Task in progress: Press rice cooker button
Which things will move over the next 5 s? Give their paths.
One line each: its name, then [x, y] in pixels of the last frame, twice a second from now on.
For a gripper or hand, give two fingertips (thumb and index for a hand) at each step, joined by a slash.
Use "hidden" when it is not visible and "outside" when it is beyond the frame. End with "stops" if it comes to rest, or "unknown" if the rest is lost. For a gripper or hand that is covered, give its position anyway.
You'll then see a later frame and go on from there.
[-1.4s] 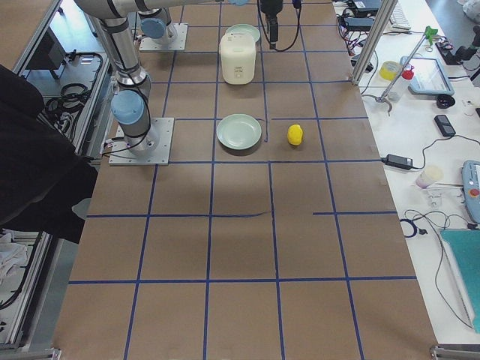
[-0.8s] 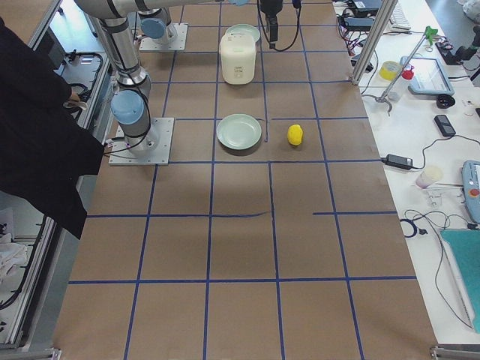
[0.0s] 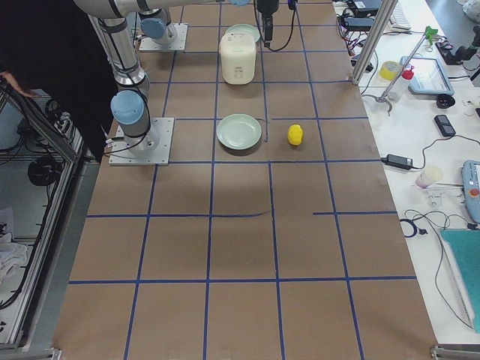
cream rice cooker lid: [238, 43] [238, 43] [238, 43] [238, 43] [238, 43] [238, 43] [238, 43] [238, 41] [238, 39] [238, 33] [238, 23]
black robot gripper: [267, 47]/[267, 45] [254, 45]/[254, 44] [243, 47]/[243, 45] [240, 49]/[240, 47] [239, 50]/[239, 48] [239, 50]/[239, 49] [239, 51]/[239, 49] [242, 49]/[242, 48] [245, 48]/[245, 46] [254, 47]/[254, 45] [266, 46]/[266, 44]
passerby's hand: [24, 89]/[37, 96] [54, 27]/[61, 34] outside outside outside outside outside outside outside outside outside

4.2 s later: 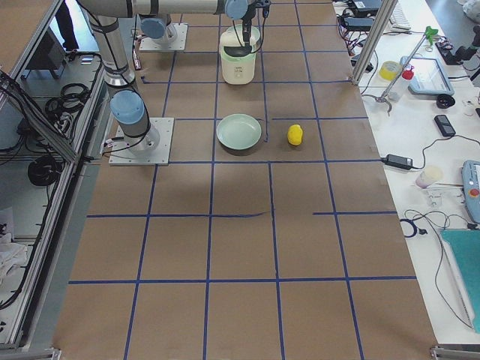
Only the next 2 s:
cream rice cooker lid: [238, 38] [238, 29] [238, 19] stops
black robot gripper: [247, 47]/[247, 46] [259, 46]/[259, 45] [271, 45]/[271, 44] stops

